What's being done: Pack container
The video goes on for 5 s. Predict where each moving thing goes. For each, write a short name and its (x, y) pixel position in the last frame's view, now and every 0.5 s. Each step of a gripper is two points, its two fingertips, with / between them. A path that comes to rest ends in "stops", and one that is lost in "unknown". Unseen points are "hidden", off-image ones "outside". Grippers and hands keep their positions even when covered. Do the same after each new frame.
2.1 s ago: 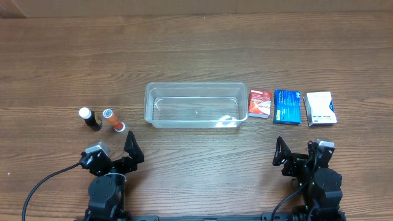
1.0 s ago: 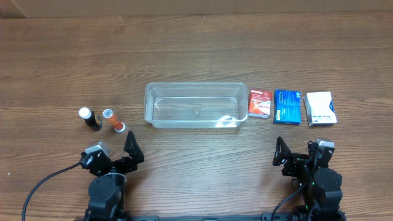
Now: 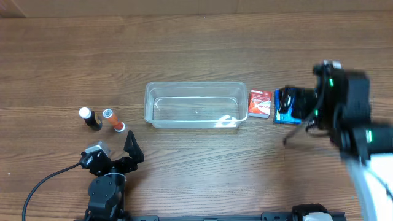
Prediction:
white medicine box: hidden (320, 109) (320, 110) (319, 111) (295, 107) (234, 96) (227, 100) stops
blue medicine box: (287, 107) (287, 107) (287, 107) (287, 107) (287, 107) (287, 107) (287, 107) (287, 107) (288, 108) (254, 101) (202, 92)
robot's right gripper: (280, 98)/(315, 100) (315, 97)/(345, 102) (309, 105)/(337, 107) (306, 110)/(334, 114) (314, 98)/(329, 103) (217, 97)/(234, 96) (222, 101)/(242, 102) (261, 78)/(293, 84) (273, 108)/(302, 110) (274, 98)/(296, 98) (194, 103)/(214, 100)

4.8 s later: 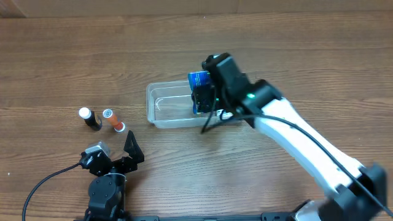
blue medicine box: (202, 90) (202, 95) (202, 100) (202, 104) stops
red medicine box: hidden hidden hidden (260, 104) (272, 104) (197, 97) (177, 99) (176, 103) stops
robot's left gripper: (101, 144)/(129, 133) (101, 144)/(129, 133) (101, 144)/(129, 133) (101, 144)/(129, 133) (101, 144)/(129, 133) (101, 144)/(129, 133) (101, 144)/(129, 133) (101, 144)/(129, 133) (93, 148)/(125, 138) (84, 117)/(119, 104) (106, 120)/(116, 116)
robot's right gripper: (195, 99)/(216, 93) (195, 105)/(215, 102) (210, 79)/(241, 77) (255, 103)/(280, 106) (261, 114)/(280, 115) (176, 94)/(195, 88) (167, 105)/(190, 102) (270, 61)/(303, 72) (285, 65)/(316, 79) stops

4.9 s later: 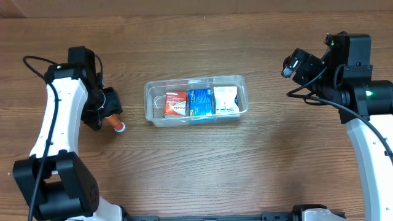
orange tube: (114, 120) (130, 111) (146, 101) (162, 91) (162, 91) (161, 90) (161, 90) hidden hidden (161, 90) (161, 90)
dark bottle with white cap: (91, 119) hidden hidden hidden hidden (93, 116) (96, 110) hidden (157, 110) stops
robot's left gripper: (101, 120)/(118, 114) (111, 89)/(118, 87) (152, 86)/(159, 86) (154, 87)/(169, 89) (62, 115)/(95, 99) (79, 124)/(97, 113) (102, 108)/(109, 106) (152, 101)/(159, 102) (149, 108)/(166, 110) (44, 125)/(82, 105) (45, 123)/(83, 103)
robot's right gripper: (285, 65)/(316, 79) (285, 65)/(316, 79) (285, 65)/(316, 79) (285, 65)/(316, 79) (285, 65)/(316, 79) (285, 65)/(316, 79) (285, 65)/(316, 79) (285, 65)/(316, 79) (285, 65)/(316, 79) (285, 65)/(316, 79) (298, 74)/(335, 83)

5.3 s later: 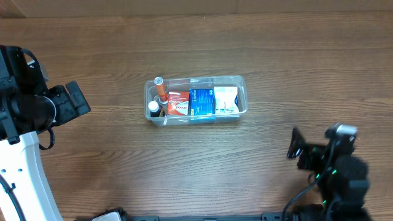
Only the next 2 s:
robot's left gripper: (45, 123)/(83, 103) (45, 123)/(83, 103) (39, 119)/(80, 101) (104, 133)/(140, 135) (114, 140)/(147, 142)
robot's right gripper: (291, 136)/(326, 139) (282, 148)/(313, 150) stops

